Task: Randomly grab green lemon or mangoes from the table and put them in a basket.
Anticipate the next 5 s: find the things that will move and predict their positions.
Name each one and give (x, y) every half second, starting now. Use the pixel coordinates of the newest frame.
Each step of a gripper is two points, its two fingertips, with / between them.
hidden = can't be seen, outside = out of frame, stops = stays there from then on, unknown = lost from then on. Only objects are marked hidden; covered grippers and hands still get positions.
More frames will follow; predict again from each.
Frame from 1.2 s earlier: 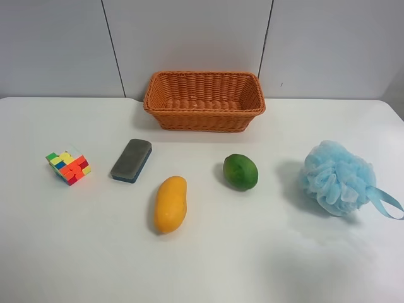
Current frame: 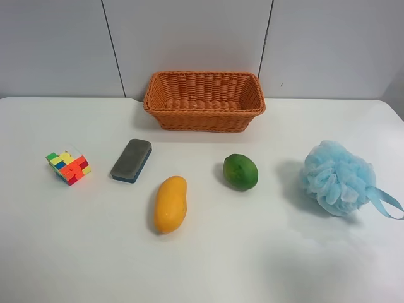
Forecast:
green lemon: (241, 172) (241, 172) (241, 172) (241, 172) (241, 172) (241, 171) (242, 171) (243, 168) (253, 130) (264, 92) (253, 66)
black robot gripper: outside outside (319, 141)/(322, 145) (257, 159)/(262, 158) (236, 180)/(257, 167) (232, 188)/(260, 169) (235, 189)/(256, 172) (236, 186)/(257, 169) (244, 148)/(269, 132) (252, 110)/(280, 96) (241, 81)/(267, 73)

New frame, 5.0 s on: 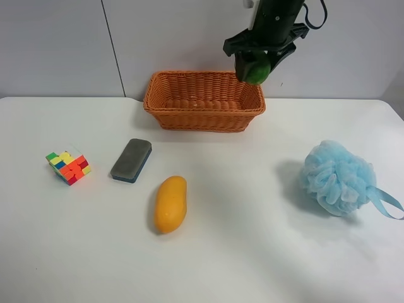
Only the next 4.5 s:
green lemon: (253, 66) (228, 85) (224, 94) (222, 99) (218, 101) (213, 101) stops
black robot gripper: (241, 81)/(267, 73) (217, 94)/(240, 87) (213, 103)/(240, 93) (209, 107)/(244, 95) (224, 84)/(264, 72) (288, 79)/(310, 75) (342, 80)/(347, 83) outside outside outside

